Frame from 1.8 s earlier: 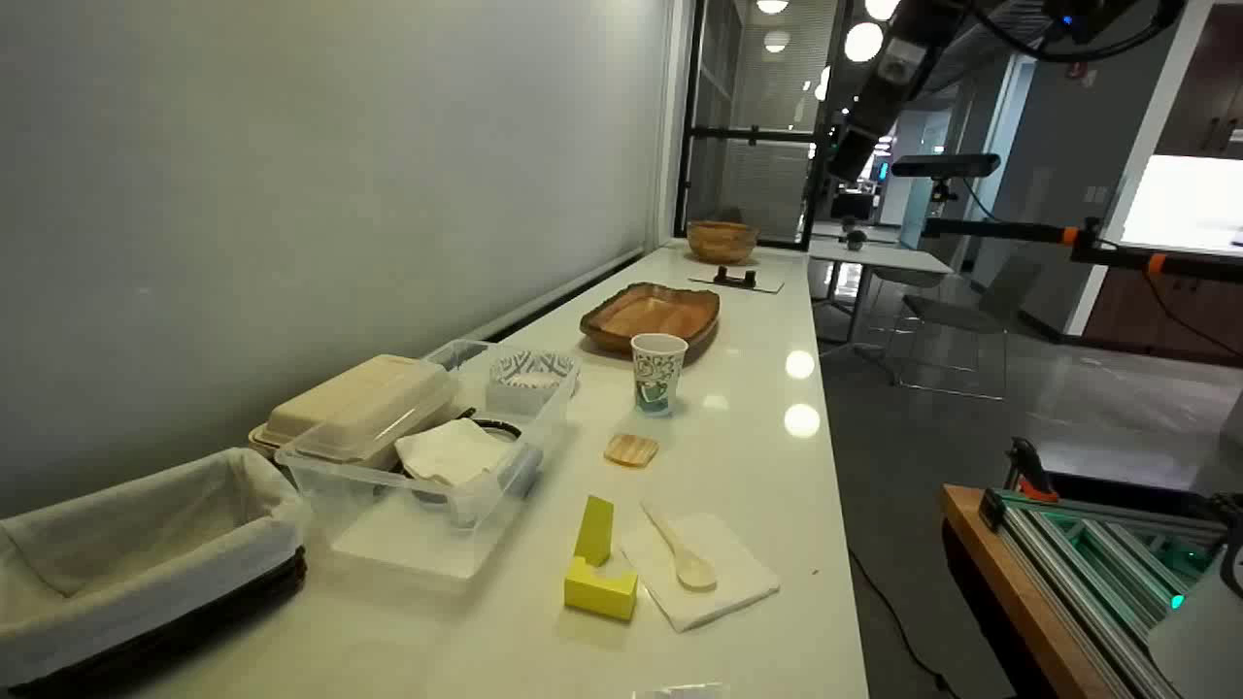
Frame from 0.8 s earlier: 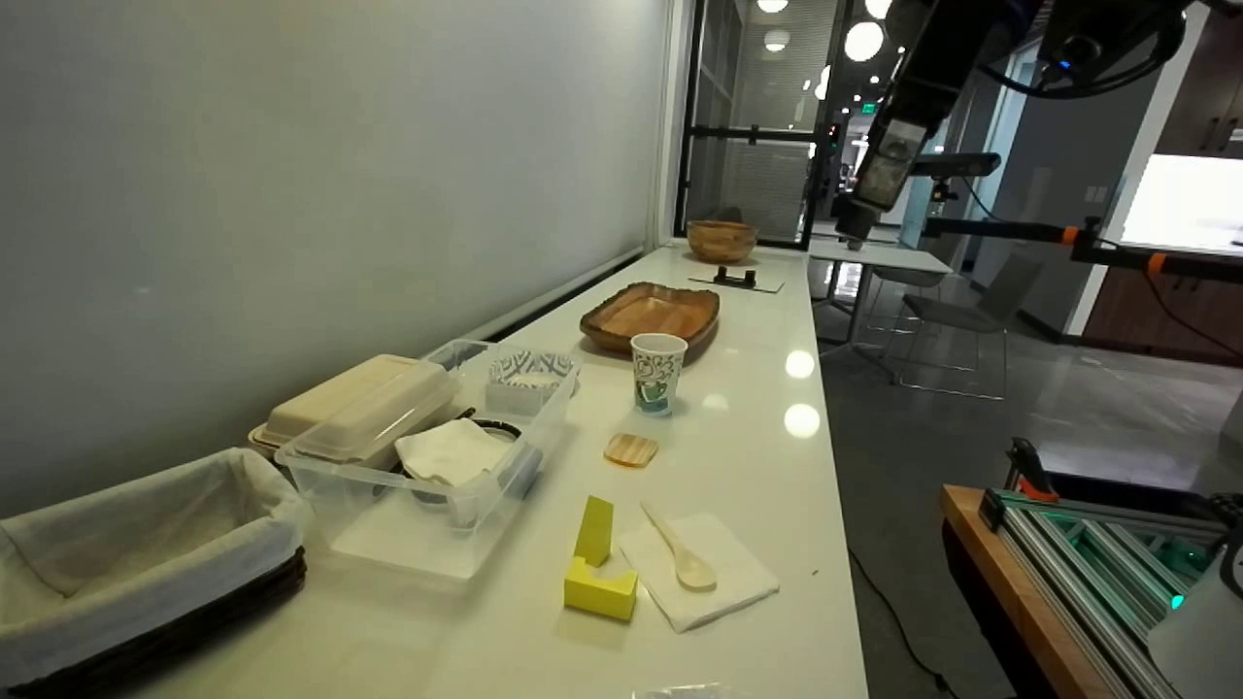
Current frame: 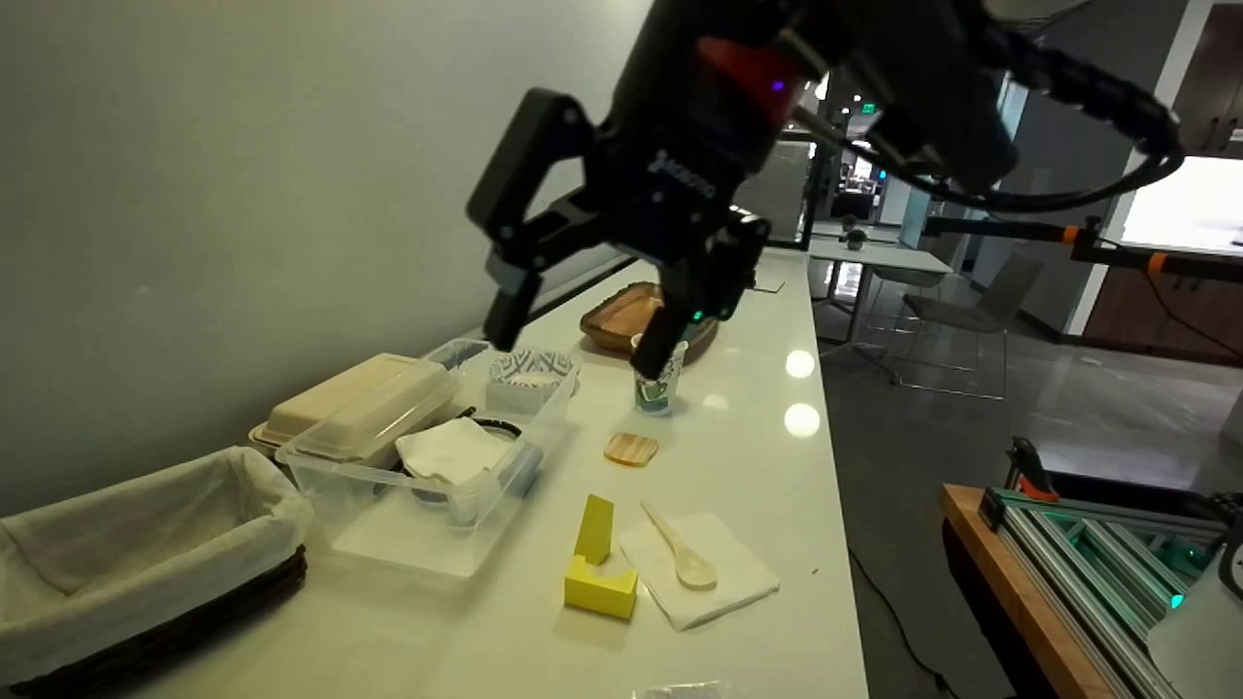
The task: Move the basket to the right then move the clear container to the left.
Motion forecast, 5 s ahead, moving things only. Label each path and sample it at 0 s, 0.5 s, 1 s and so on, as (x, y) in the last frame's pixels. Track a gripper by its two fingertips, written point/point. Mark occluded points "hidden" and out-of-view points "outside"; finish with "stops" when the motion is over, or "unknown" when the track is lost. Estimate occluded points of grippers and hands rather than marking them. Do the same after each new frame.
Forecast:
cloth-lined wicker basket: (140, 569) (140, 569) (140, 569) (140, 569) (140, 569) (140, 569) (140, 569) (138, 566) (133, 560) (103, 523) (132, 368)
gripper: (638, 372)/(506, 347) (465, 418)/(325, 375) (429, 430)/(296, 386) (416, 438)/(280, 390) (335, 511)/(187, 452) (255, 525)/(139, 452) (225, 545)/(139, 470) (223, 575)/(166, 515) (232, 594)/(217, 576) (184, 572)/(176, 561) (198, 391)/(191, 381)

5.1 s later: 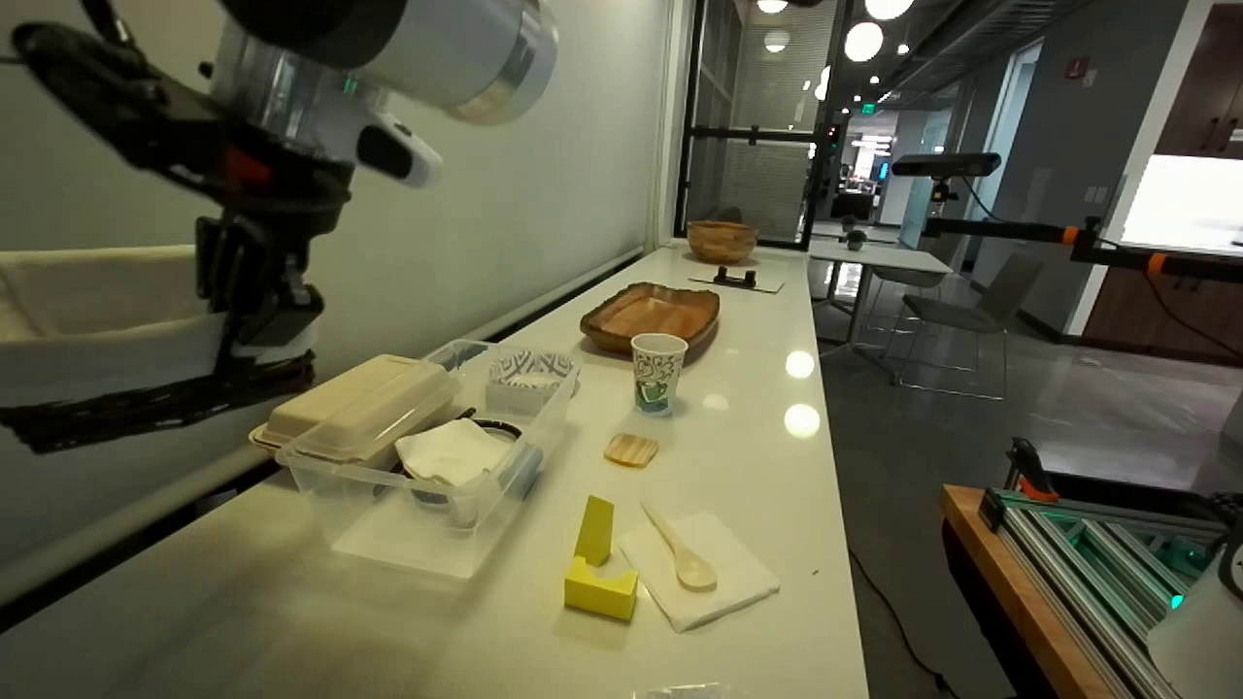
cloth-lined wicker basket: (136, 346) (336, 326) (511, 293) (545, 286) (615, 299) (750, 303) (793, 333) (779, 381) (766, 403) stops
gripper: (229, 379)/(221, 370) (463, 326)/(449, 323) (609, 299)/(596, 297) (634, 294)/(622, 291) (709, 298)/(696, 297) (833, 294)/(821, 295) (864, 327)/(853, 327) (842, 377)/(832, 376) (821, 384)/(793, 382) (812, 327)/(750, 329) (740, 265)/(673, 258)

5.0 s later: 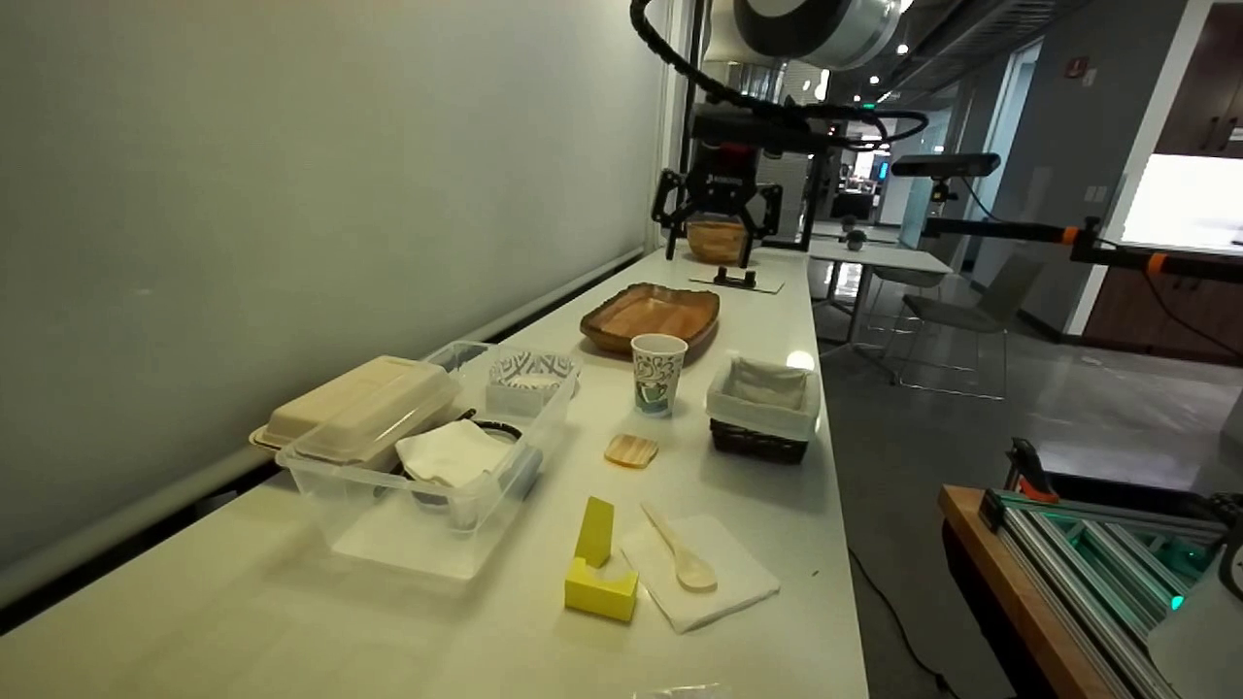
clear plastic container: (431, 458) (431, 458) (431, 458) (431, 458) (431, 458) (431, 458) (431, 458) (428, 462) (412, 472) (390, 506) (326, 537)
gripper: (740, 265)/(673, 258) (737, 265)/(674, 262) (651, 280)/(596, 288) (568, 303)/(527, 322) (554, 306)/(519, 327) (549, 318)/(524, 337) (547, 347)/(526, 362) (530, 373)/(523, 378) (516, 383)/(514, 384) (509, 400)/(507, 402) (488, 411)/(486, 413)

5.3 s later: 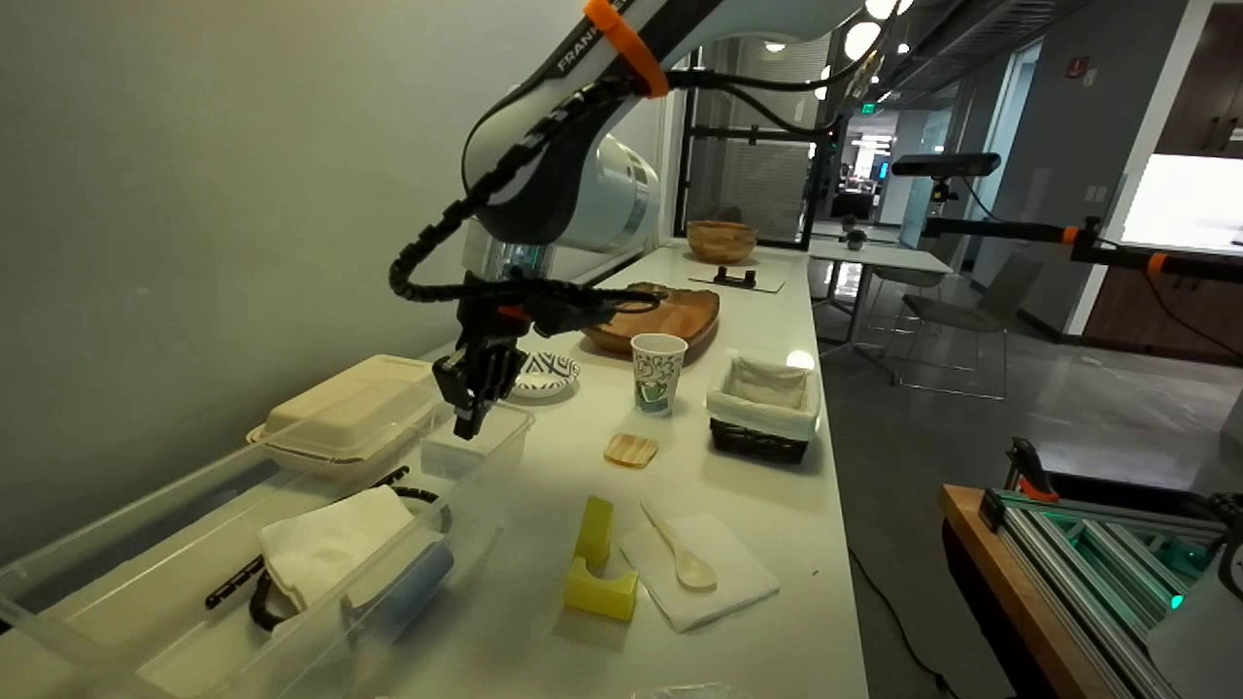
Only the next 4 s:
clear plastic container: (282, 557) (224, 573) (201, 578) (188, 579) (178, 580) (168, 576) (161, 572) stops
gripper: (471, 433)/(467, 435) (426, 465)/(420, 467) (402, 485)/(396, 487) (385, 485)/(378, 487) (370, 483)/(363, 485) (353, 474)/(347, 477) (338, 464)/(327, 470) (350, 439)/(300, 469) (448, 310)/(395, 324)

